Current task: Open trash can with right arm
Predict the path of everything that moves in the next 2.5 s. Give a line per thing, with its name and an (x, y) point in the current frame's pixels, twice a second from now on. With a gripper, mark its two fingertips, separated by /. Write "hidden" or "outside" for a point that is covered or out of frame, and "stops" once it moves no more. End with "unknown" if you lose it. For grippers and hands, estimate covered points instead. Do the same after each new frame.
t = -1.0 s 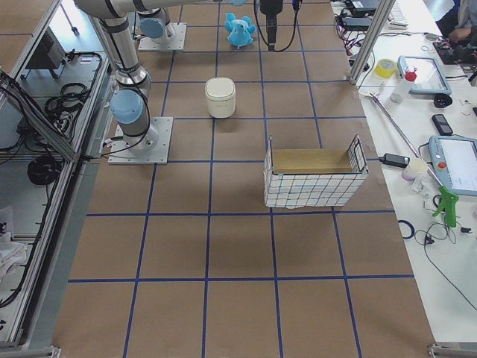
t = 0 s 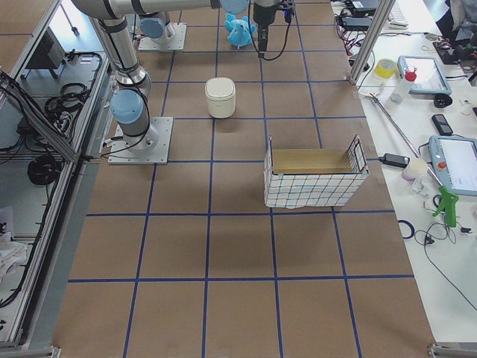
cream trash can lid: (220, 87) (220, 87) (220, 84) (219, 82) (219, 79) (219, 75)
robot gripper: (261, 58)/(261, 57) (234, 71)/(234, 70) (227, 74)/(227, 72) (223, 75)/(223, 74) (222, 74)/(222, 73) (245, 56)/(245, 54)

